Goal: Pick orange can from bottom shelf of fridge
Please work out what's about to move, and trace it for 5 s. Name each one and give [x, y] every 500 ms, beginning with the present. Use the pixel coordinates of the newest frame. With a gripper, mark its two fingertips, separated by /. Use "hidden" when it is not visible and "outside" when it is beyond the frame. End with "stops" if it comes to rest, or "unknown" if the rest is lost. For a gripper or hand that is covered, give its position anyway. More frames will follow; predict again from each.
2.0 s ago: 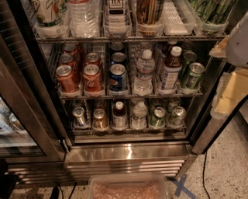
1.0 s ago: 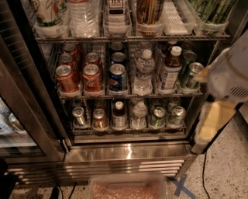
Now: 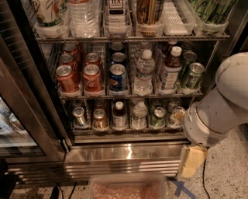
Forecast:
robot gripper: [170, 117]/[182, 179] [155, 126]/[164, 184] [136, 129]/[142, 182] [125, 129]/[129, 177] [123, 128]/[126, 176] [121, 129]/[121, 176] [116, 133]/[110, 180] [117, 127]/[101, 169] [119, 123]/[96, 158] [117, 125]/[88, 157] [117, 127]/[84, 157]

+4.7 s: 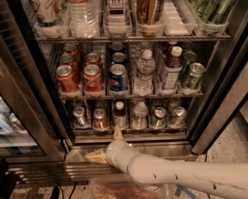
robot gripper: [117, 126]/[85, 157] [117, 127]/[84, 157] [117, 129]/[82, 157] [115, 130]/[81, 155] [108, 129]/[79, 149] [104, 128]/[81, 140] [104, 126]/[81, 136] [106, 124]/[83, 133] [108, 122]/[85, 130] [108, 120]/[86, 127] [110, 116]/[88, 123]

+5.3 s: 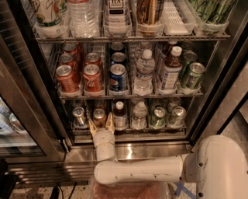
orange can: [100, 119] [100, 119] [100, 119] [100, 119] [99, 117] [97, 114] [96, 112] [100, 118] [108, 120] [117, 119] [125, 119]
robot gripper: [111, 113]/[90, 119] [109, 113]/[90, 119] [107, 113]/[91, 118] [107, 113]/[91, 118] [107, 112]/[90, 116] [105, 109]/[87, 114] [104, 108]/[86, 112] [110, 113]/[91, 120] [118, 115]/[99, 123] [127, 115]/[108, 123] [134, 114]/[116, 124]

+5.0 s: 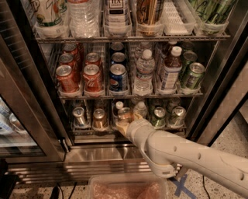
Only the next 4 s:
orange can: [125, 119] [124, 121] [127, 125] [129, 129] [126, 130] [124, 131] [112, 134] [107, 136] [101, 138]
robot gripper: [134, 114]/[116, 124] [133, 115]/[115, 125] [136, 119]/[118, 129] [137, 124]/[119, 135] [134, 124]/[117, 138] [132, 125]/[115, 141] [119, 126]/[103, 145] [113, 127]/[97, 147] [107, 128]/[90, 149]

